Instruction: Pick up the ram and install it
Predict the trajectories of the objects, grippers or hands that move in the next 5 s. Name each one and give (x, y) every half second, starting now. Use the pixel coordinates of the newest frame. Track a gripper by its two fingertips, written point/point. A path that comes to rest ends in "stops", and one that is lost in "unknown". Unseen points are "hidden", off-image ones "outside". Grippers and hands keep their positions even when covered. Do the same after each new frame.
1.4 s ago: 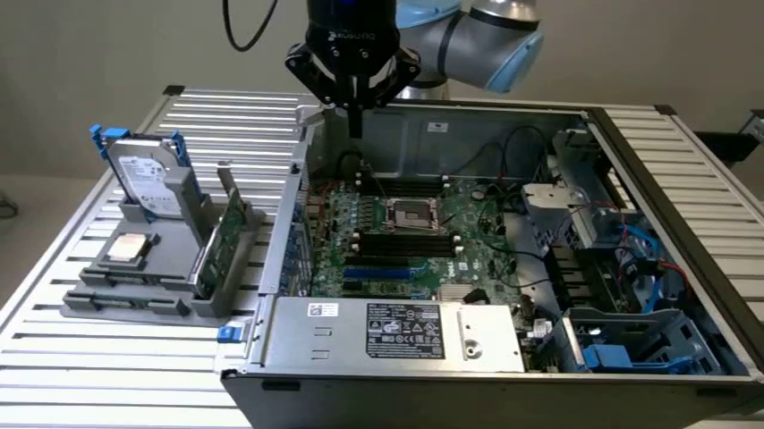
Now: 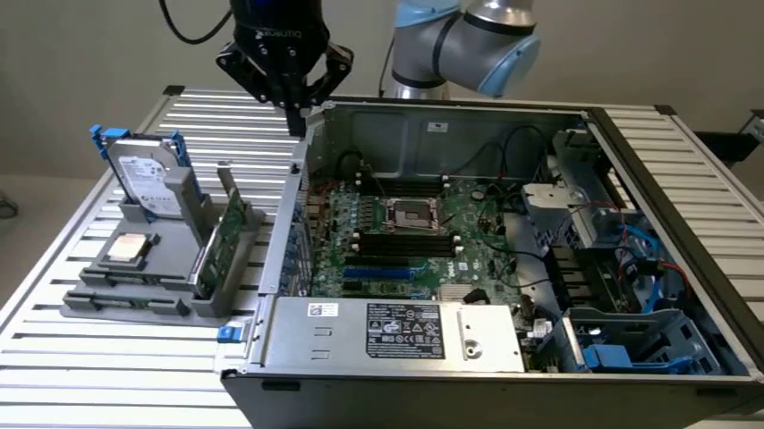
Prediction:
gripper: (301, 131)/(300, 131) (280, 131)/(280, 131) (260, 133)/(259, 133) (239, 134)/(238, 134) (218, 135)/(218, 135) (197, 137)/(196, 137) (175, 140)/(174, 140) (151, 143)/(151, 143) (128, 147)/(128, 147) (114, 150)/(113, 150) (108, 157)/(107, 157)

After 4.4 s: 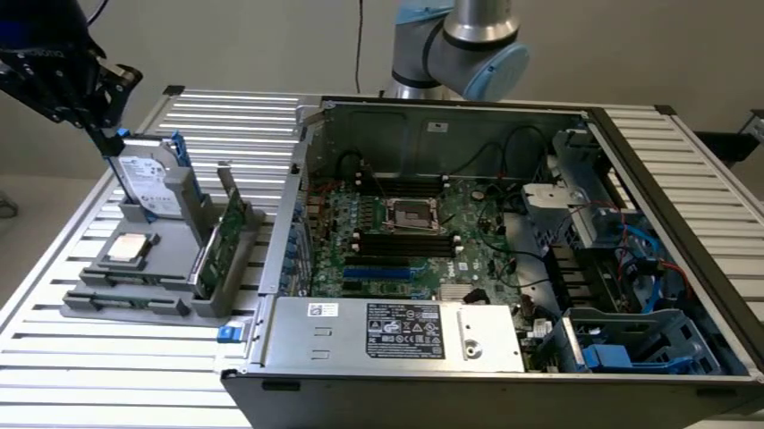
gripper: (115, 150)/(114, 150) (109, 155)/(109, 155) (101, 167)/(100, 167) (98, 176)/(97, 176) (97, 181)/(96, 181) stops

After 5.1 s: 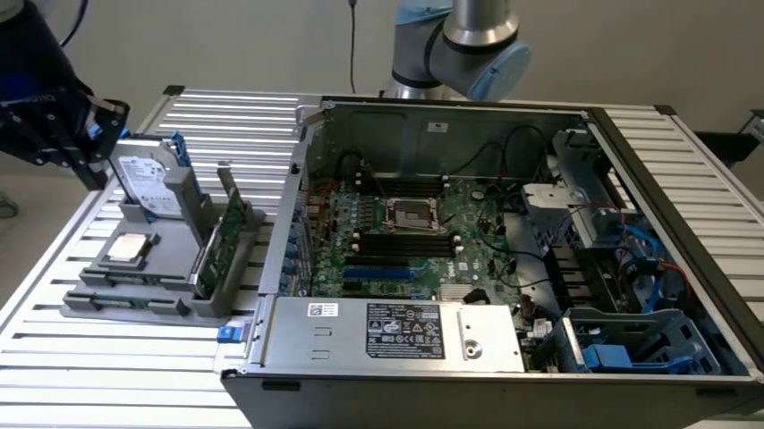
gripper: (98, 183)/(98, 183) (97, 185)/(96, 185) (97, 187)/(96, 187) (96, 189)/(95, 189) (93, 192)/(93, 192) (90, 197)/(89, 197) (89, 200)/(88, 200) (90, 202)/(89, 203) (92, 205)/(91, 205) (93, 207)/(93, 208) (95, 210)/(95, 210)

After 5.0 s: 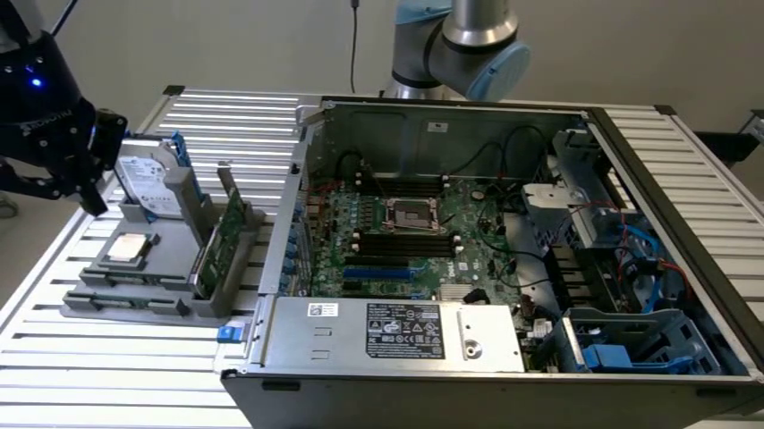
gripper: (95, 210)/(95, 210) (97, 212)/(97, 213) (99, 215)/(99, 215) (101, 217)/(101, 217) (104, 220)/(104, 220) (106, 221)/(106, 221) (107, 222)/(103, 226) (106, 225)/(99, 234) (107, 230)/(100, 240) (111, 235)/(100, 250) (107, 252)/(96, 268)

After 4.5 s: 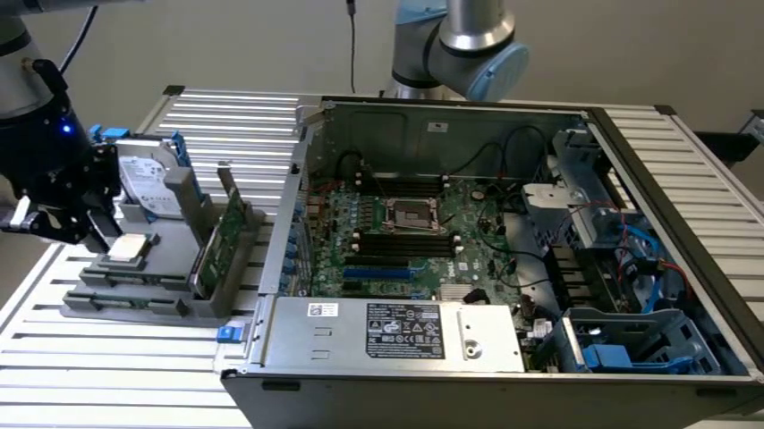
gripper: (111, 235)/(100, 250) (107, 252)/(96, 268) (109, 264)/(97, 281) (116, 271)/(104, 287) (121, 276)/(110, 292) (125, 280)/(114, 296) (127, 284)/(117, 301) (128, 288)/(118, 304) stops

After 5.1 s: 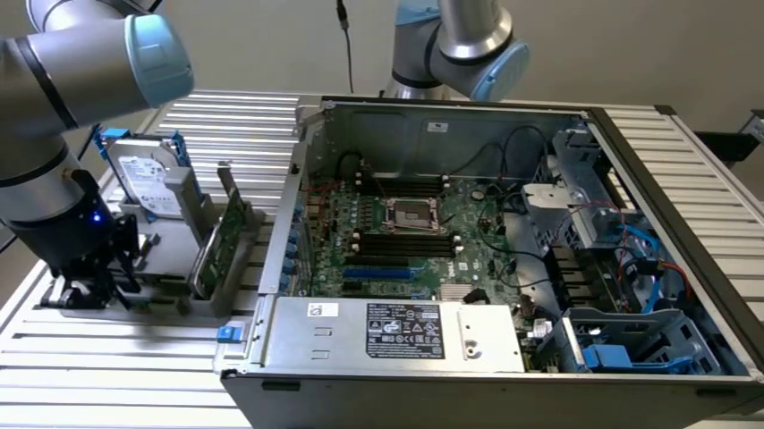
green RAM stick: (125, 303) (125, 303) (125, 303) (125, 303) (125, 303) (125, 302) (125, 302) (120, 294) (113, 285) (110, 274) (107, 262)
gripper: (130, 293)/(121, 308) (132, 295)/(122, 310) (132, 294)/(122, 310) (131, 294)/(122, 310) (131, 295)/(122, 310) (128, 300)/(125, 304) (127, 301)/(126, 303) (122, 295)/(121, 298) (114, 285)/(113, 288) (106, 275)/(104, 277) (101, 263)/(99, 266)

